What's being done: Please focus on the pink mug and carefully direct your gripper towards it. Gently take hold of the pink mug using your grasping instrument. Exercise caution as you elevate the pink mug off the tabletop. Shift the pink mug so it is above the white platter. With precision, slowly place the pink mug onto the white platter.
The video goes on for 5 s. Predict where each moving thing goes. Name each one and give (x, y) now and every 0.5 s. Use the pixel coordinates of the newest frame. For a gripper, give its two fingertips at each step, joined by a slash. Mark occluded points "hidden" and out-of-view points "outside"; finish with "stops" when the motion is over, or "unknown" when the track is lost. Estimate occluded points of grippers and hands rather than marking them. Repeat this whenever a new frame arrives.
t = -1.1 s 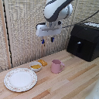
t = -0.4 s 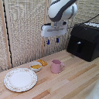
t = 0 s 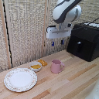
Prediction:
pink mug: (57, 66) (57, 66) (57, 66) (57, 66) (57, 66) (57, 66) (57, 64) (56, 56) (51, 49) (40, 48) (28, 55)
gripper: (62, 44)/(54, 45) (66, 49)/(58, 50) (66, 55)/(58, 57) (66, 60)/(59, 63) (64, 64)/(57, 66) (64, 64)/(58, 66) (61, 64)/(61, 64) (61, 54)/(61, 54) (55, 46)/(55, 46) (45, 46)/(44, 46) (32, 52)/(32, 52)

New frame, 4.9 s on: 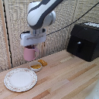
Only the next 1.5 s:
pink mug: (30, 53) (20, 61) (20, 66) (20, 72)
gripper: (35, 51)/(35, 51) (24, 59)/(24, 59) (24, 67)/(23, 67) (24, 72)/(23, 72)

